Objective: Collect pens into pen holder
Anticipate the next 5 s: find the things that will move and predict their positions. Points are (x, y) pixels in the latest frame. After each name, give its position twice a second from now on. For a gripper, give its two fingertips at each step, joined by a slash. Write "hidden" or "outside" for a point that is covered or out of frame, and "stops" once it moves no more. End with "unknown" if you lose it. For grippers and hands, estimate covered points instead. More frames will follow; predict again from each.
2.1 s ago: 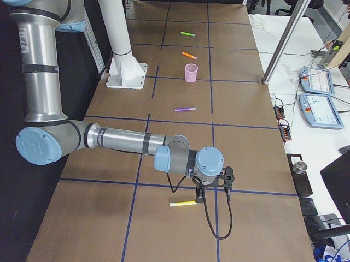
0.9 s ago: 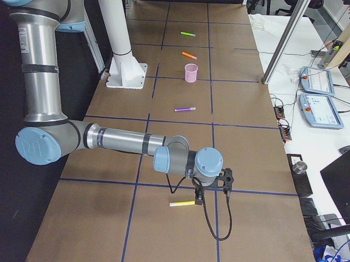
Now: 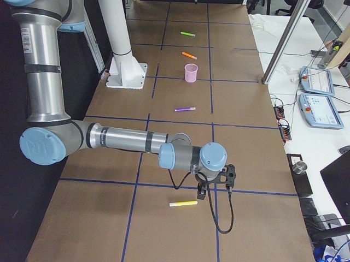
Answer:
green pen: (188, 34) (188, 34) (188, 34) (188, 34) (188, 34) (188, 34) (188, 33) (191, 33) (195, 32) (199, 30) (199, 31)
robot's left gripper: (199, 1)/(196, 5) (199, 14)/(196, 18) (198, 20)/(195, 25) (195, 27)/(193, 33) (194, 31)/(192, 37) (193, 33)/(192, 37) (192, 34)/(192, 35) (192, 33)/(192, 34) (195, 32)/(195, 32) (205, 31)/(204, 31) (203, 31)/(202, 31)
robot's right gripper: (203, 173)/(200, 193) (209, 166)/(207, 186) stops

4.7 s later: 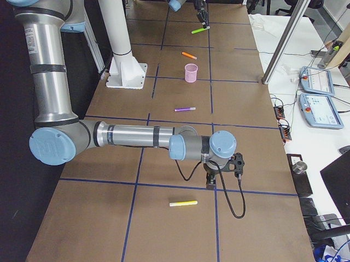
green pen: (201, 30) (198, 32) (193, 40) (192, 47) (196, 52) (199, 58) (195, 68) (191, 73) stops
robot's left gripper: (206, 30)/(205, 30) (202, 30)/(201, 29) (197, 33)/(196, 33) (195, 45)/(194, 45) (201, 49)/(200, 49) (203, 54)/(202, 54) (203, 56)/(200, 57) (204, 53)/(198, 56) (212, 45)/(206, 47) (224, 37)/(221, 40) (226, 27)/(224, 30)
robot's right gripper: (210, 164)/(209, 184) (210, 164)/(209, 184) (210, 163)/(209, 183) (210, 163)/(209, 183) (210, 164)/(209, 183) (210, 164)/(209, 183) (210, 164)/(209, 183) (210, 163)/(209, 183) (209, 164)/(209, 184) (207, 167)/(206, 187) (200, 178)/(200, 197)

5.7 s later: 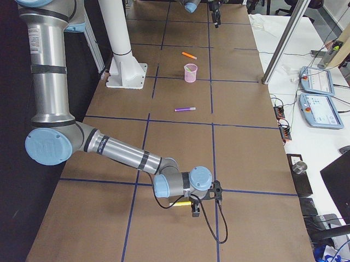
yellow pen: (183, 204) (183, 204) (183, 204) (183, 204) (192, 191) (203, 174) (213, 157) (222, 109) (221, 74) (211, 58) (202, 54)
robot's left gripper: (219, 26)/(217, 29) (217, 26)/(215, 30) (217, 26)/(214, 30) (217, 27)/(214, 30) (217, 27)/(214, 30) (217, 27)/(214, 30) (216, 27)/(213, 31) (215, 28)/(212, 32) (214, 29)/(211, 33) (213, 32)/(210, 36) (212, 34)/(209, 38)
robot's right gripper: (193, 192)/(194, 211) (194, 189)/(196, 207) (192, 191)/(194, 209) (190, 196)/(191, 208) (191, 200)/(191, 204) (199, 191)/(200, 194) (221, 154)/(221, 158) (233, 102)/(234, 105) (226, 66)/(227, 69) (214, 52)/(215, 55) (203, 47)/(204, 49)

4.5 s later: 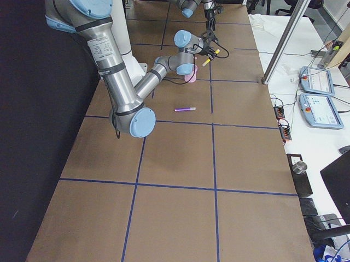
yellow pen: (211, 58) (202, 54) (197, 56) (195, 62) (193, 67) (192, 70) (191, 70) (191, 70) (191, 70) hidden hidden
robot's left gripper: (213, 32)/(210, 36) (212, 34)/(209, 38) (212, 35)/(209, 39) (212, 35)/(209, 39) (212, 35)/(209, 39) (212, 35)/(209, 39) (212, 37)/(209, 41) (206, 42)/(203, 46) (200, 48)/(196, 54) (195, 53)/(191, 59) (194, 56)/(191, 60)
robot's right gripper: (215, 53)/(216, 55) (203, 46)/(205, 48) (199, 53)/(200, 55) (197, 56)/(198, 58) (197, 55)/(199, 59) (194, 49)/(199, 59) (196, 50)/(200, 61) (203, 58)/(205, 69) (211, 65)/(211, 77) (214, 72)/(213, 83) (216, 72)/(214, 83)

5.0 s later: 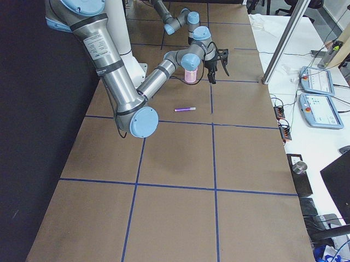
orange pen: hidden hidden hidden (192, 45) (195, 37) (198, 30) (196, 36) (196, 43) (197, 51) (197, 55) hidden
robot's left gripper: (194, 56)/(191, 60) (193, 57)/(192, 59) (194, 56)/(193, 57) (198, 44)/(198, 45) (204, 28)/(203, 29) (203, 28)/(202, 28) (200, 33)/(199, 34) (201, 44)/(201, 45) (201, 49)/(201, 50) (201, 54)/(201, 55) (200, 57)/(199, 58)
robot's right gripper: (216, 72)/(214, 83) (216, 71)/(215, 83) (217, 71)/(216, 83) (217, 72)/(216, 84) (216, 74)/(215, 86) (212, 79)/(210, 91) (211, 82)/(209, 94) (209, 84)/(207, 96) (207, 87)/(203, 99) stops

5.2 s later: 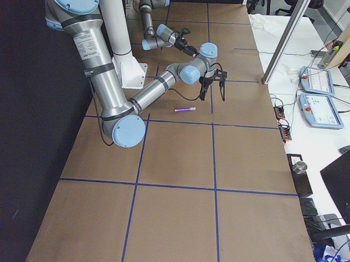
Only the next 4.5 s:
purple pen: (185, 109) (185, 109) (185, 109) (185, 109) (185, 109) (185, 109) (185, 109) (185, 109) (187, 106) (189, 103)
robot's left gripper: (200, 57)/(198, 58) (199, 52)/(195, 54) (203, 43)/(199, 44) (206, 40)/(202, 41) (207, 32)/(204, 34) (207, 26)/(204, 27) stops
robot's right gripper: (206, 88)/(203, 100) (204, 90)/(201, 101) (197, 93)/(195, 103) (191, 98)/(190, 108) (189, 103)/(190, 112) (189, 105)/(191, 114) (190, 106)/(191, 113) (190, 108)/(191, 113) (190, 109)/(191, 111) (194, 101)/(194, 103)

